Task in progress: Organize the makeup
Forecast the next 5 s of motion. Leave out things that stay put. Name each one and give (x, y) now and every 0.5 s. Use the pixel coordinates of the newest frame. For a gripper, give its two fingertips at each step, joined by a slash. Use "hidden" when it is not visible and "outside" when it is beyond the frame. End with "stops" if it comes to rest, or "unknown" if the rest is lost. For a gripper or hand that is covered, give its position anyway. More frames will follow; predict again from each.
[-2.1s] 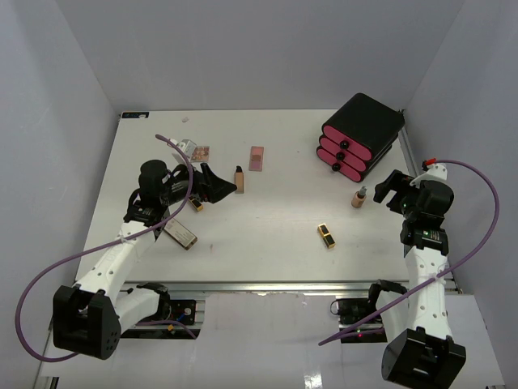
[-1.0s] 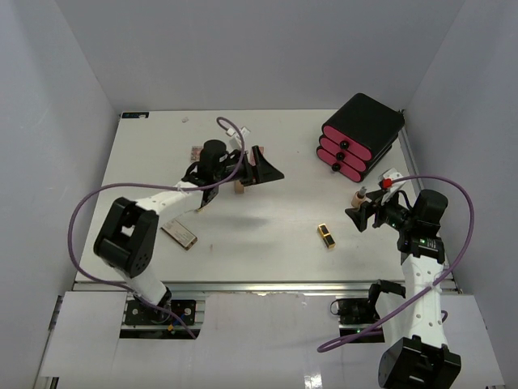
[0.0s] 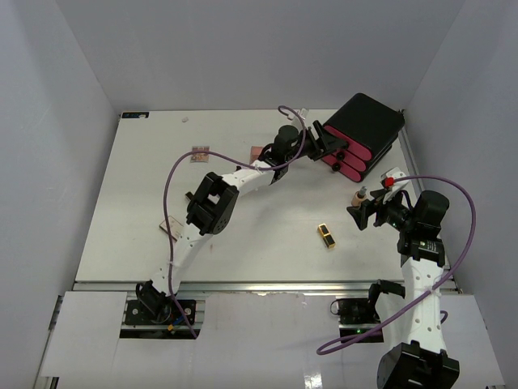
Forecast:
pink drawer with black knob: (355, 133) (355, 133) (355, 133) (353, 135) (346, 144) (342, 149) (339, 153) (335, 156) stops
robot's left gripper: (335, 149)/(344, 142) (338, 145)/(345, 139) (340, 147)/(346, 141) (344, 149)/(349, 145) (338, 156)/(342, 152) (327, 169)/(333, 166) (317, 170)/(330, 165) (296, 170)/(309, 164) (257, 160)/(270, 160) (228, 170)/(246, 181) (226, 174)/(246, 185)
robot's right gripper: (347, 207)/(370, 192) (348, 205)/(371, 191) (349, 205)/(372, 191) (350, 204)/(373, 191) (351, 203)/(374, 191) (353, 203)/(376, 190) (347, 207)/(366, 191) (357, 194)/(379, 182) (358, 205)/(382, 200) (352, 203)/(375, 201) (350, 203)/(368, 202)

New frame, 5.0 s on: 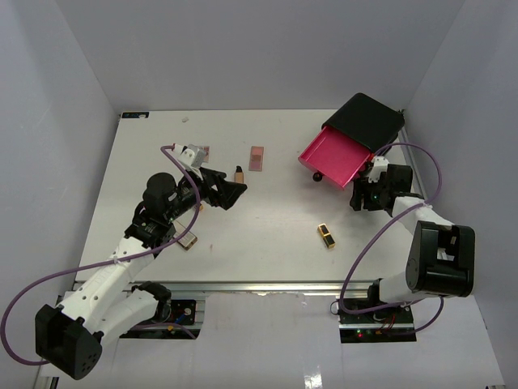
round beige foundation bottle: hidden (359, 198) (359, 198) hidden hidden hidden hidden (329, 161) (329, 158) hidden hidden
robot's right gripper: (350, 203)/(368, 201) (354, 197)/(365, 196) (355, 199)/(365, 197) (352, 171)/(361, 162) (337, 172)/(345, 164) (332, 166)/(340, 158) (327, 161)/(335, 152) (325, 165)/(335, 154) (325, 159)/(332, 151) (327, 162)/(333, 153) (333, 166)/(341, 153)

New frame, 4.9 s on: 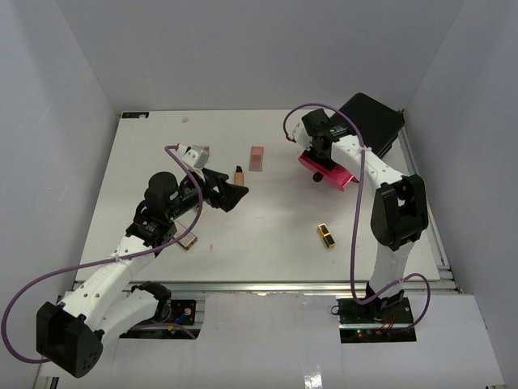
rectangular black-capped foundation bottle: (239, 180) (239, 180) (239, 180) (239, 180) (239, 180) (239, 180) (239, 180) (236, 181) (265, 162) (297, 160) (329, 157)
robot's left gripper: (229, 176)/(247, 188) (229, 176)/(247, 188) (229, 176)/(247, 188) (224, 181)/(244, 190) (205, 193)/(227, 188) (223, 181)/(244, 179) (228, 182)/(244, 182) (232, 184)/(241, 184) (260, 167)/(268, 168) (314, 157)/(322, 158) (335, 159)/(344, 160)
robot's right gripper: (333, 165)/(339, 155) (329, 168)/(339, 151) (316, 164)/(329, 146) (316, 183)/(327, 166) (326, 206)/(334, 188) (333, 201)/(342, 182) (334, 200)/(344, 182) (335, 200)/(345, 182) (341, 197)/(352, 180) (350, 194)/(362, 177) (349, 195)/(361, 178)

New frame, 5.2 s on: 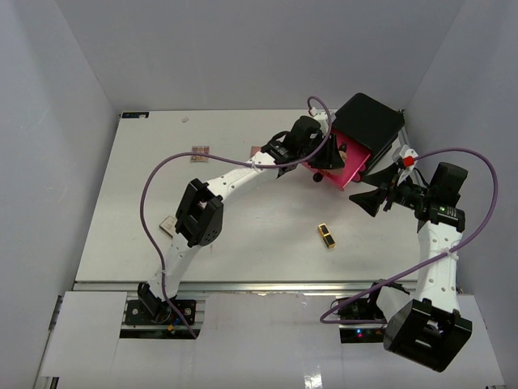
pink drawer with black knob: (334, 157) (334, 157) (334, 157) (334, 157) (334, 157) (334, 157) (338, 154) (346, 146) (354, 138) (359, 131) (359, 130)
round beige foundation bottle: hidden hidden hidden hidden (317, 164) (317, 164) (321, 160) (332, 147) (343, 136) hidden hidden
rectangular black-capped foundation bottle: (340, 156) (344, 164) (346, 170) (346, 170) (346, 170) (346, 170) (349, 166) (358, 155) (365, 146) hidden hidden
robot's left gripper: (335, 164)/(344, 165) (339, 169)/(348, 170) (338, 165)/(352, 167) (308, 155)/(322, 160) (230, 182)/(244, 185) (219, 172)/(233, 174) (219, 172)/(233, 174) (219, 172)/(233, 174) (220, 172)/(234, 174) (221, 172)/(236, 175) (222, 173)/(240, 176)
robot's right gripper: (349, 195)/(361, 178) (350, 195)/(361, 178) (350, 196)/(361, 179) (339, 205)/(347, 188) (302, 204)/(303, 199) (315, 195)/(318, 190) (322, 189)/(325, 181) (327, 174)/(331, 165) (341, 161)/(349, 151) (347, 162)/(359, 149) (347, 166)/(361, 149)

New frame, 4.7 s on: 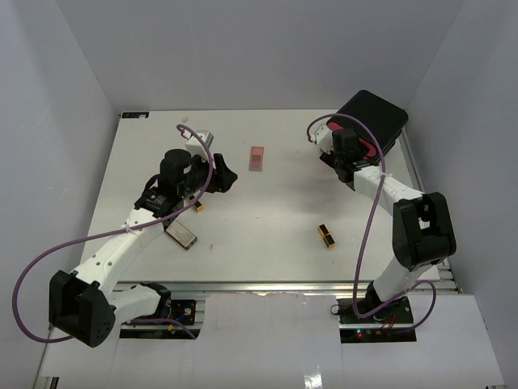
pink drawer with black knob: hidden hidden (355, 143) (355, 143) (355, 143) (355, 143) (355, 143) (355, 143) (349, 149) (342, 156) (340, 159)
robot's left gripper: (221, 173)/(236, 175) (223, 173)/(241, 177) (245, 181)/(259, 190) (292, 183)/(305, 185) (327, 167)/(340, 164) (335, 159)/(346, 155) (339, 156)/(347, 152) (342, 153)/(347, 150) (338, 159)/(342, 157) (328, 173)/(333, 171) (318, 173)/(331, 169)
robot's right gripper: (348, 162)/(361, 148) (346, 167)/(361, 151) (334, 168)/(351, 148) (354, 186)/(363, 173) (359, 187)/(369, 172) (364, 187)/(374, 173) (365, 186)/(376, 172) (366, 187)/(377, 173) stops

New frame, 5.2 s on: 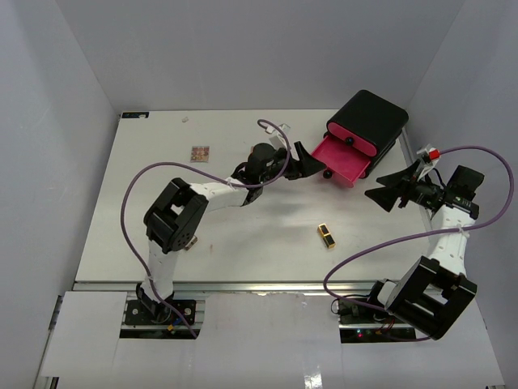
black and gold lipstick: (326, 236) (326, 236) (326, 236) (326, 236) (326, 237) (323, 230) (326, 189) (342, 162) (342, 166) stops
robot's left gripper: (310, 167)/(324, 165) (250, 163)/(268, 165) (214, 179)/(237, 186) (205, 173)/(230, 181) (205, 173)/(230, 181) (205, 173)/(230, 181) (205, 175)/(230, 183) (205, 176)/(230, 183) (206, 177)/(230, 184) (208, 182)/(232, 187) (190, 203)/(212, 192)
robot's right gripper: (365, 190)/(377, 178) (338, 203)/(351, 187) (318, 227)/(332, 207) (315, 238)/(331, 222) (319, 240)/(331, 228) (322, 236)/(326, 232) (323, 175)/(327, 169) (350, 163)/(355, 159) (344, 168)/(352, 161) (329, 172)/(344, 156) (324, 212)/(331, 193)

